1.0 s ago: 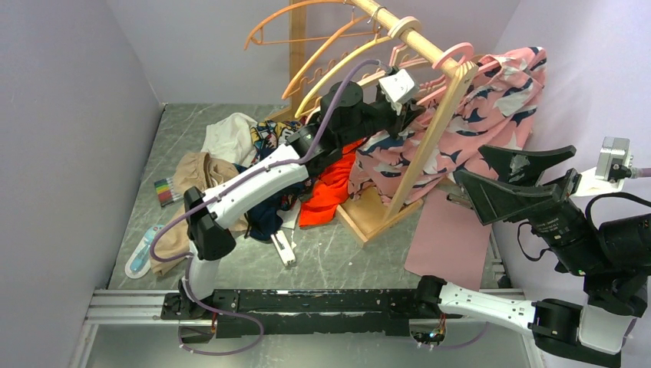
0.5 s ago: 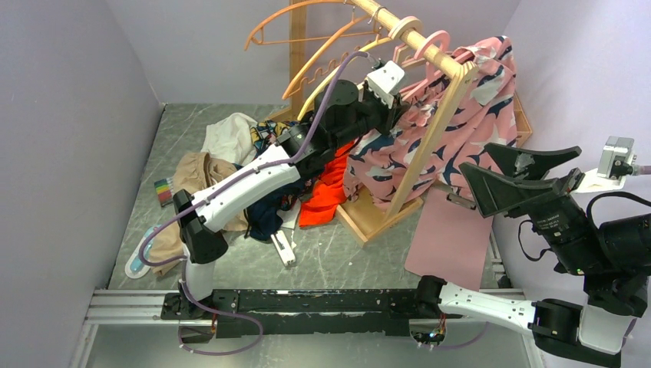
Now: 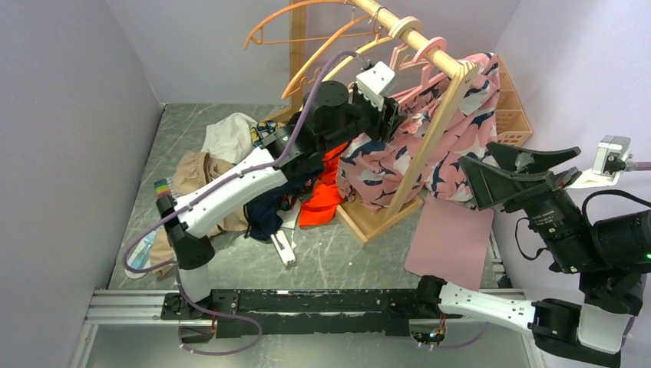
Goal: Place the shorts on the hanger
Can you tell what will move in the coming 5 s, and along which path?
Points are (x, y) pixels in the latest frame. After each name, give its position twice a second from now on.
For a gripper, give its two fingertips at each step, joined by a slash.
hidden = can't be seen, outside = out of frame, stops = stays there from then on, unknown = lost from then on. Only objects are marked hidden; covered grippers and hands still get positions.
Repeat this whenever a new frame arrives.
pink patterned shorts: (426, 137) (421, 139) (419, 139) (420, 140) (420, 140) (405, 147) (394, 152) (393, 153) (391, 152) (388, 152) (386, 154)
pink plastic hanger: (419, 86) (413, 90) (411, 90) (412, 91) (411, 91) (405, 93) stops
robot's left gripper: (394, 103)/(409, 118) (339, 125)/(364, 156) (337, 183)/(354, 199) (348, 186)/(369, 194) (365, 177)/(366, 177) (365, 179)/(365, 179) (317, 221)/(341, 228) (301, 214)/(329, 224) (318, 197)/(319, 198) (286, 192)/(298, 195) (257, 197)/(287, 201)
robot's right gripper: (463, 154)/(489, 140) (432, 162)/(461, 147) (417, 170)/(446, 154) (418, 173)/(445, 156) (425, 175)/(451, 158) (431, 176)/(457, 158) (416, 177)/(443, 161) (381, 185)/(412, 169) (379, 188)/(408, 173) (389, 183)/(420, 171) (366, 187)/(397, 174)

